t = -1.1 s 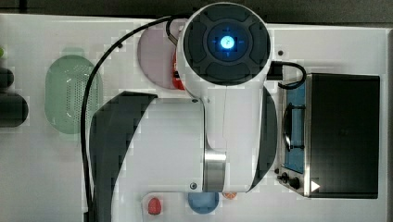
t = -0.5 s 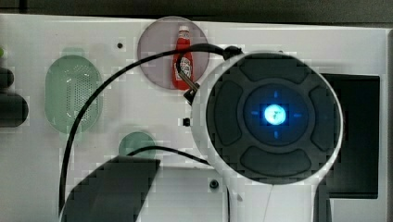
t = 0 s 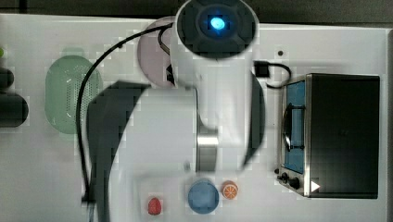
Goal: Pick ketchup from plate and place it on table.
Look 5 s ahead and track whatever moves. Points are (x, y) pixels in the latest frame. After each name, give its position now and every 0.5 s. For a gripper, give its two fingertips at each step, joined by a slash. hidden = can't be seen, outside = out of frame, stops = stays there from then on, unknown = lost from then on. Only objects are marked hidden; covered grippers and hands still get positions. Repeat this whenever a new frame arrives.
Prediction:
red ketchup bottle: hidden hidden (182, 59) (182, 59) (182, 59) (180, 57) (181, 50) hidden (206, 54) (215, 88) (216, 113)
gripper: (215, 111)/(184, 85) (209, 92)/(180, 78) (210, 72)/(182, 66) (205, 69)/(179, 66) (197, 71)/(173, 68) (192, 72)/(174, 70) (195, 64)/(176, 63) (200, 55)/(179, 52) (208, 68)/(184, 61) (222, 121)/(200, 112) (223, 133)/(204, 124)

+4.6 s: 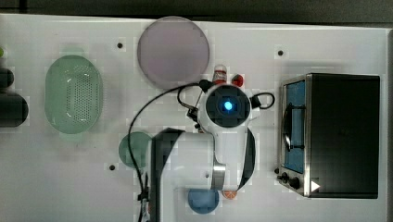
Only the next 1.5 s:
red ketchup bottle: (218, 102) (216, 117) hidden hidden
gripper: (224, 128)/(203, 119) (223, 134)/(202, 125) (220, 134)/(196, 123) (225, 114)/(197, 95)

